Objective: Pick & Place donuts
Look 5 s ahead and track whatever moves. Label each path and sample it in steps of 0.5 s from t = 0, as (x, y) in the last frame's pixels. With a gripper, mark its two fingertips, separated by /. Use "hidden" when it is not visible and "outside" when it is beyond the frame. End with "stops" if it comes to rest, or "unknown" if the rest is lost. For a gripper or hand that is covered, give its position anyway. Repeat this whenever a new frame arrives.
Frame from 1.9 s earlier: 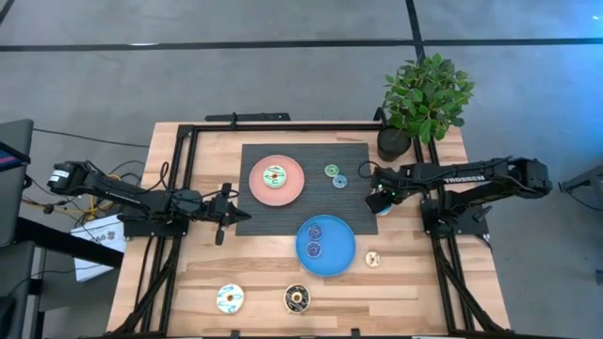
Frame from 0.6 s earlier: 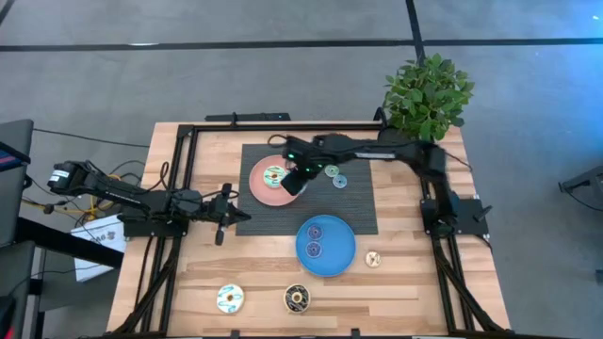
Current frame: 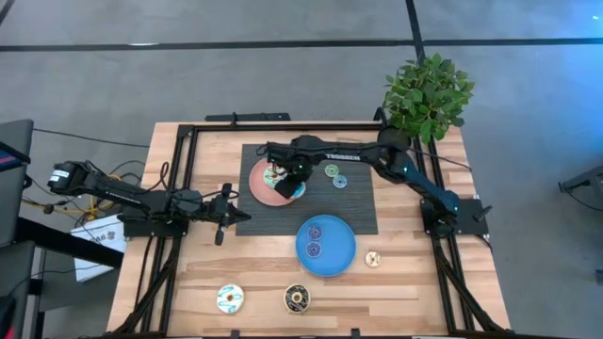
large blue frosted donut: (295, 187) (286, 177) (285, 176) stops
robot's right gripper: (295, 186)/(299, 183) (285, 176)/(288, 172) (284, 174)/(288, 170) (286, 173)/(291, 168) (284, 173)/(292, 165) (290, 169)/(298, 159) (315, 166)/(321, 157) (329, 171)/(337, 165) stops

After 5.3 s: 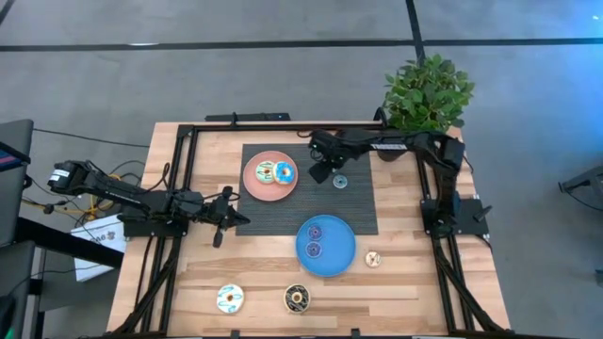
robot's left gripper: (251, 221)/(251, 221) (251, 222)/(251, 222) (251, 221)/(251, 221) (251, 221)/(251, 221) (251, 221)/(251, 221) (251, 221)/(251, 221) (252, 213)/(251, 222) (258, 224)/(257, 233) (248, 253)/(249, 261) (233, 278)/(235, 286) (230, 278)/(231, 286)
robot's right gripper: (323, 171)/(331, 165) (329, 206)/(334, 199) (331, 230)/(336, 223) (328, 235)/(334, 228) (326, 235)/(334, 225) (332, 223)/(339, 213) (362, 223)/(362, 222) (361, 216)/(361, 216) (366, 223)/(366, 223) stops

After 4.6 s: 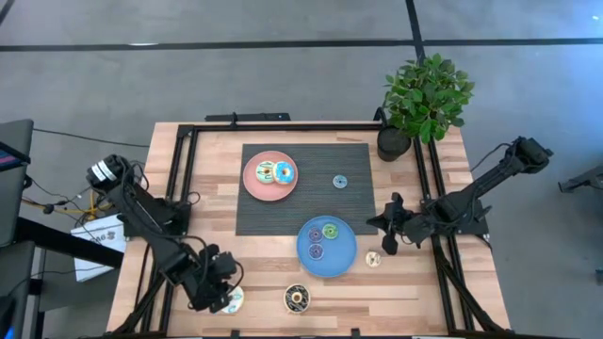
robot's left gripper: (232, 280)/(233, 287) (232, 277)/(232, 286) (242, 284)/(242, 292) (249, 279)/(249, 289) (237, 278)/(236, 294) (227, 277)/(228, 292) (230, 280)/(231, 295) (232, 282)/(233, 297) (231, 283)/(232, 298) stops

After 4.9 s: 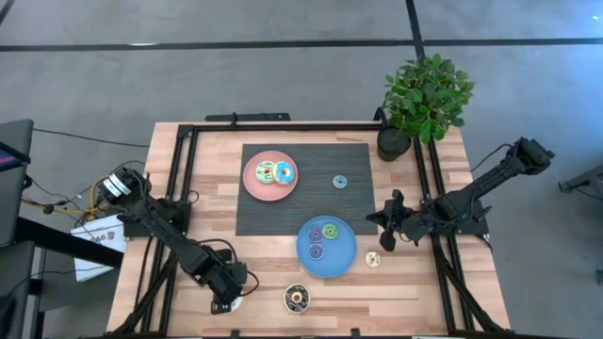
white donut with blue stripes: (229, 298) (236, 279) (255, 220) (259, 175) (256, 176) stops
robot's left gripper: (231, 286)/(231, 298) (234, 286)/(234, 294) (255, 202)/(257, 210) (255, 164)/(258, 171) (254, 166)/(257, 172) (254, 165)/(259, 175) (250, 165)/(255, 176) (243, 154)/(250, 165) (244, 190)/(247, 203) (241, 205)/(244, 218) (241, 205)/(244, 218)
robot's right gripper: (367, 218)/(367, 218) (367, 218)/(367, 218) (367, 218)/(367, 218) (367, 218)/(367, 218) (367, 218)/(367, 218) (366, 218)/(366, 218) (366, 218)/(367, 218) (366, 218)/(367, 218) (362, 216)/(362, 216) (346, 187)/(348, 185) (325, 176)/(337, 168)

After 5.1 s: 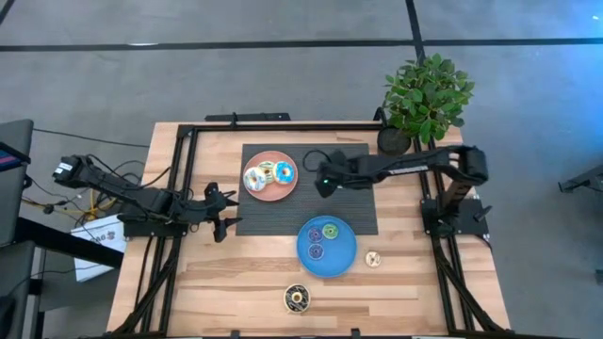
robot's right gripper: (329, 177)/(342, 170) (336, 181)/(350, 175) (332, 184)/(346, 179) (333, 183)/(347, 177) (333, 180)/(348, 174) (335, 184)/(349, 178) (337, 186)/(347, 181) (338, 185)/(345, 182) (334, 194)/(340, 190) (339, 248)/(345, 243) (339, 246)/(345, 241)

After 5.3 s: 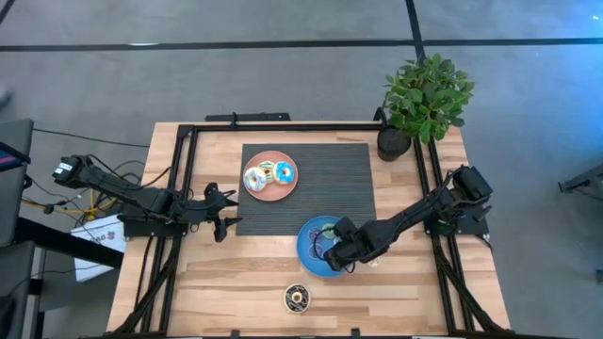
robot's left gripper: (240, 205)/(243, 218) (240, 205)/(243, 218) (242, 205)/(246, 218) (246, 202)/(249, 214) (268, 217)/(269, 234) (286, 242)/(286, 260) (300, 278)/(299, 297) (300, 280)/(300, 298) (299, 282)/(299, 299) (301, 287)/(301, 301) (303, 286)/(303, 293)
robot's right gripper: (339, 248)/(346, 243) (337, 250)/(348, 242) (341, 235)/(350, 224) (342, 216)/(349, 207) (366, 217)/(367, 216) (368, 219)/(368, 218) (369, 222)/(369, 221) (367, 223)/(368, 222) (367, 225)/(367, 225) stops

